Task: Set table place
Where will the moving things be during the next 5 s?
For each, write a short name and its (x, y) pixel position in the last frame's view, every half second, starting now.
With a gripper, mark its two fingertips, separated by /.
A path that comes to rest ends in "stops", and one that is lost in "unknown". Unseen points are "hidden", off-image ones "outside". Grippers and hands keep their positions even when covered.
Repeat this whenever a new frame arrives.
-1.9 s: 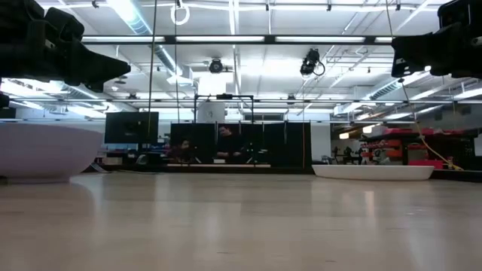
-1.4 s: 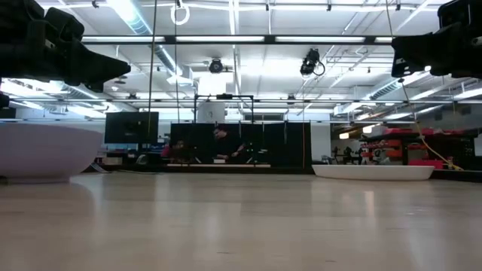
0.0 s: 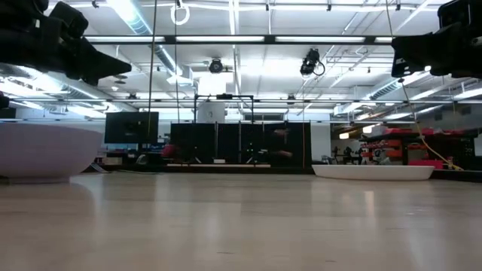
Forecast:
white plate: (373, 172) (373, 172) (373, 172) (373, 172) (373, 172) (373, 172) (373, 172) (374, 171) (360, 160) (322, 137) (273, 137)
robot's left gripper: (130, 69)/(130, 69) (150, 65)/(150, 65) (170, 72)/(170, 72) (165, 76)/(165, 75) (167, 72)/(167, 72) stops
robot's right gripper: (393, 43)/(391, 44) (393, 44)/(391, 44) (392, 39)/(390, 41) (373, 67)/(373, 67) (362, 122)/(363, 122) (337, 140)/(342, 142) (343, 164)/(350, 165) (348, 174)/(351, 174) (350, 158)/(351, 158) (314, 117)/(314, 117) (313, 130)/(313, 130)

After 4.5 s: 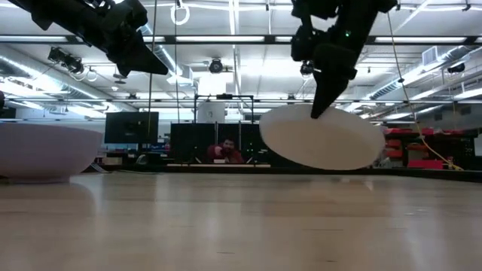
white plate: (322, 137) (273, 137) (266, 164) (266, 169) (265, 175) stops
robot's left gripper: (167, 73)/(167, 72) (167, 73)/(167, 72) (167, 73)/(167, 72) (167, 72)/(167, 72) (157, 74)/(157, 73) (108, 86)/(108, 85) (96, 101)/(94, 100) (86, 110)/(82, 107) (77, 129)/(68, 126) (88, 131)/(80, 129) (96, 132)/(88, 130)
robot's right gripper: (314, 117)/(314, 117) (313, 130)/(313, 130) (321, 170)/(320, 170) (327, 169)/(314, 165) (297, 86)/(295, 86) (289, 74)/(289, 74) (289, 74)/(289, 74) (289, 74)/(289, 74) (287, 74)/(287, 74) (285, 79)/(285, 79) (286, 79)/(286, 79)

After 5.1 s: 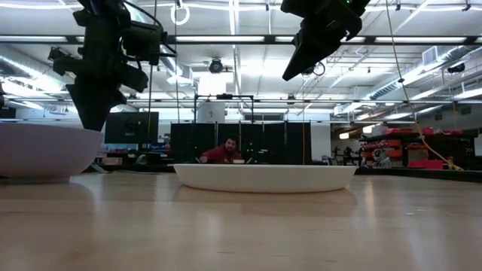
lavender bowl: (37, 152) (67, 134) (97, 115) (144, 103) (206, 111) (240, 132) (247, 145) (250, 147) stops
robot's left gripper: (95, 134)/(87, 131) (88, 144)/(81, 141) (96, 137)/(95, 137) (167, 91)/(167, 90) (235, 109)/(234, 108) (261, 134)/(261, 134) (270, 139)/(266, 138) (269, 124)/(263, 122) (231, 104)/(227, 99) (191, 109)/(188, 103) (117, 93)/(114, 86)
robot's right gripper: (286, 79)/(286, 79) (286, 79)/(286, 79) (286, 79)/(286, 79) (295, 58)/(295, 58) (317, 49)/(317, 49) (328, 42)/(328, 42) stops

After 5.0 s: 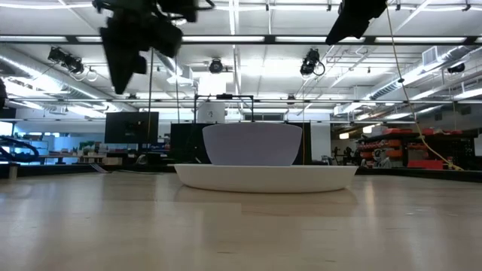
light grey spoon: hidden hidden hidden hidden hidden hidden hidden hidden (6, 170) (89, 132) (193, 85)
robot's left gripper: (117, 93)/(114, 86) (55, 92)/(43, 82) outside outside outside outside outside outside outside (12, 107)/(8, 106) (201, 61)/(201, 61)
robot's right gripper: (328, 43)/(328, 43) (329, 40)/(329, 40) (334, 26)/(334, 26) (337, 23)/(336, 23) (333, 6)/(333, 7) (331, 4)/(331, 4) (331, 4)/(331, 4) (331, 4)/(331, 4) (331, 4)/(331, 4) (332, 6)/(332, 6) (348, 23)/(348, 23)

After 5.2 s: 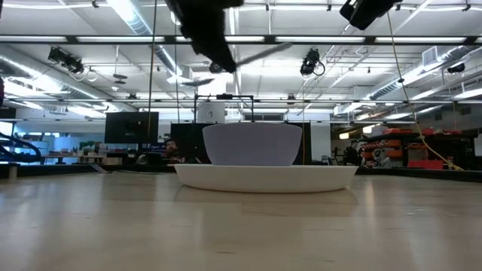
light grey spoon: (234, 66) (278, 106) (289, 129) (289, 134) stops
robot's left gripper: (233, 70)/(233, 70) (280, 106)/(280, 106) (285, 126)/(286, 126) (279, 122)/(280, 122) (226, 69)/(226, 69) (162, 97)/(162, 97) (128, 120)/(128, 120) (123, 142)/(124, 142) (119, 147)/(123, 148) (123, 163)/(124, 165) (124, 164)/(125, 165)

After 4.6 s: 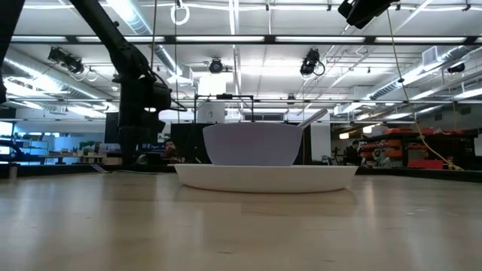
metal fork: (123, 170) (124, 170) (126, 170) (128, 170) (130, 169) (136, 161) (143, 153) (151, 140) (177, 106) (208, 71) (222, 78)
robot's left gripper: (127, 163)/(128, 165) (123, 164)/(124, 165) (120, 170)/(119, 172) (128, 165)/(127, 167) (124, 174)/(123, 176) (125, 173)/(125, 174) (130, 166)/(130, 166) (142, 139)/(141, 139) (167, 109)/(167, 109) (209, 68)/(209, 69) (221, 82)/(221, 82)
robot's right gripper: (351, 23)/(351, 24) (351, 23)/(351, 24) (351, 23)/(351, 24) (347, 27)/(347, 27) (347, 27)/(347, 28) (347, 27)/(347, 27) (344, 29)/(344, 30) (330, 37)/(329, 43) (308, 35)/(304, 49) (287, 47)/(285, 61) (285, 44)/(282, 59)

